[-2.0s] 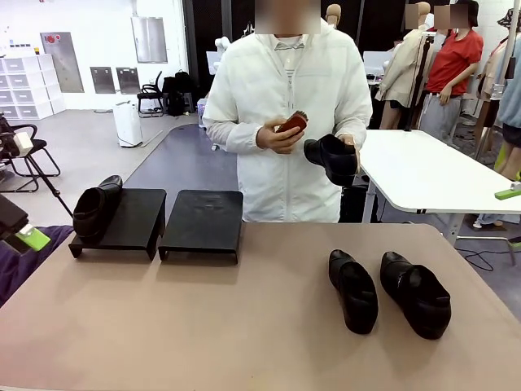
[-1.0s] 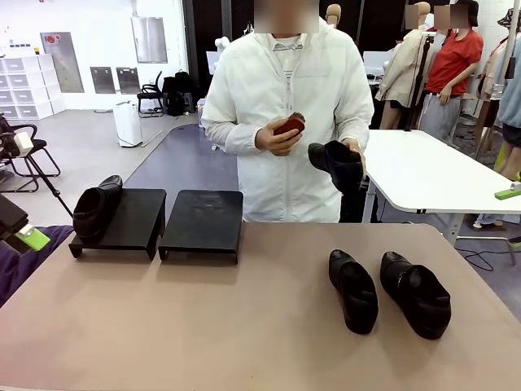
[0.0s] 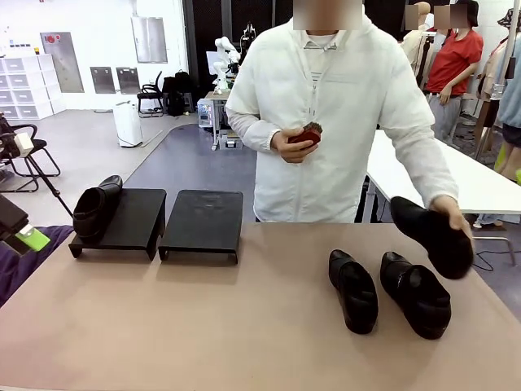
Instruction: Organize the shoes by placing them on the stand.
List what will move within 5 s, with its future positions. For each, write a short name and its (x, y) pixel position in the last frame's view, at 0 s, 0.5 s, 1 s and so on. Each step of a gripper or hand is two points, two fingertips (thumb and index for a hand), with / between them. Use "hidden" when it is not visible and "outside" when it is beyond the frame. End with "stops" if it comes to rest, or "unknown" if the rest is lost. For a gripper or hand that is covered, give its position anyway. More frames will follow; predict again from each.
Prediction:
black leather shoe: (433, 236) (465, 287) (470, 294) stops
red-brown shoe brush: (304, 136) (304, 143) (295, 164) (278, 200) hidden hidden hidden hidden hidden hidden hidden
hand on the left: (303, 129)/(313, 143) (303, 136)/(311, 150) (293, 160)/(300, 172) (278, 200)/(284, 209) outside outside outside outside outside outside outside
hand on the right: (455, 226)/(474, 249) (488, 281)/(505, 301) (453, 265)/(468, 273) (356, 212)/(361, 222) outside outside outside outside outside outside outside
robot's right gripper: outside outside outside (514, 218)/(483, 180) (368, 269)/(327, 247) (369, 268)/(329, 246) (353, 277)/(313, 270) (352, 286)/(314, 283) (347, 287)/(313, 285) (342, 291)/(326, 290) (337, 292)/(336, 292)

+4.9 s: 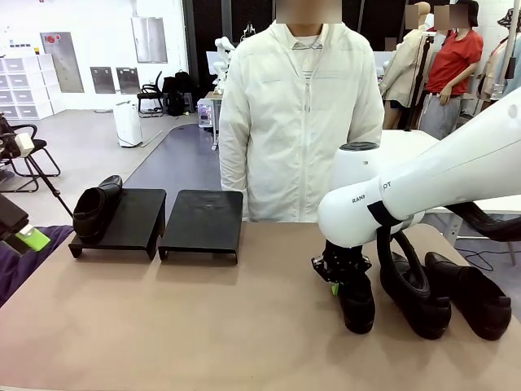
black leather shoe: (353, 291) (352, 275) (356, 271) (360, 266) (296, 292) (239, 310) (243, 314) (231, 322) stops
robot's right gripper: (337, 292)/(336, 292) (341, 277)/(340, 277) (361, 243)/(359, 243) (360, 252)/(358, 252) (281, 286)/(279, 285) (223, 305)/(221, 305) (227, 311)/(225, 311) (224, 313)/(214, 311) (239, 294)/(208, 287) (364, 246)/(322, 227) (479, 252)/(443, 218)

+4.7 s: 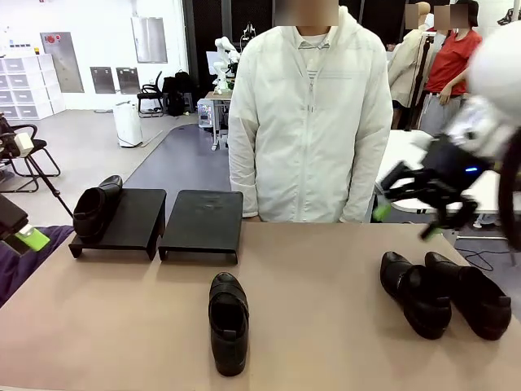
robot's left gripper: (42, 246)/(29, 249) (42, 246)/(29, 249) (42, 246)/(29, 249) (42, 246)/(29, 249) (65, 241)/(40, 247) (69, 241)/(42, 248) (76, 241)/(46, 249) (140, 263)/(100, 272) (220, 297)/(175, 307) (224, 297)/(179, 307) (230, 295)/(190, 301)
robot's right gripper: (428, 240)/(387, 217) (487, 264)/(454, 227) stops

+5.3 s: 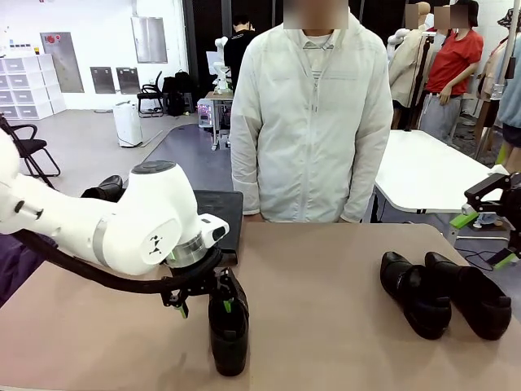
black leather shoe: (229, 323) (229, 323) (229, 323) (225, 319) (190, 268) (176, 246) (175, 242) (149, 195) (141, 188) (138, 193) (137, 199)
robot's left gripper: (229, 309)/(189, 313) (231, 312)/(191, 314) (221, 314)/(201, 314) (209, 313)/(207, 313) (181, 245)/(179, 244) (161, 235)/(158, 235) (164, 237)/(161, 236) (129, 182)/(127, 182) (128, 193)/(126, 193) (124, 192)/(122, 192) (128, 195)/(120, 195)

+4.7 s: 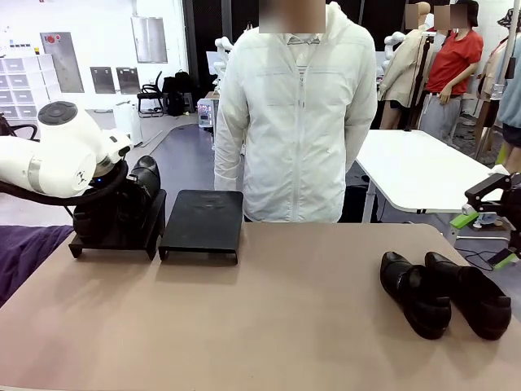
black leather shoe: (138, 195) (137, 202) (136, 209) stops
robot's left gripper: (126, 194)/(124, 194) (130, 194)/(116, 193) (134, 170)/(105, 170) (99, 166)/(66, 168) (77, 202)/(49, 223) (86, 189)/(69, 225) (88, 196)/(67, 230) stops
robot's right gripper: (491, 265)/(455, 227) (491, 265)/(455, 227) (491, 265)/(455, 227) (490, 265)/(455, 227) (490, 265)/(455, 227) (490, 265)/(455, 227) (490, 265)/(455, 227) (490, 265)/(455, 227) (445, 261)/(406, 244) (438, 272)/(400, 262) (452, 275)/(413, 268)

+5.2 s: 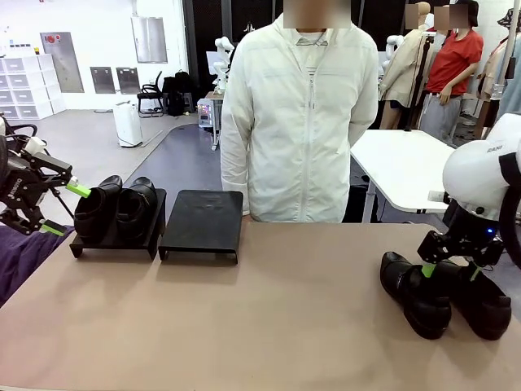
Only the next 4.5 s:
black leather shoe: (416, 294) (416, 294) (416, 294) (414, 294) (415, 287) (429, 266) (468, 263) (454, 265) (366, 269) (283, 289)
robot's right gripper: (466, 277)/(426, 273) (462, 291)/(422, 286) (455, 305)/(418, 299) (442, 304)/(425, 301) (434, 302)/(432, 301) (455, 277)/(453, 277) (496, 277)/(495, 276) (491, 279)/(490, 278) (391, 267)/(389, 267) (288, 321)/(286, 321)

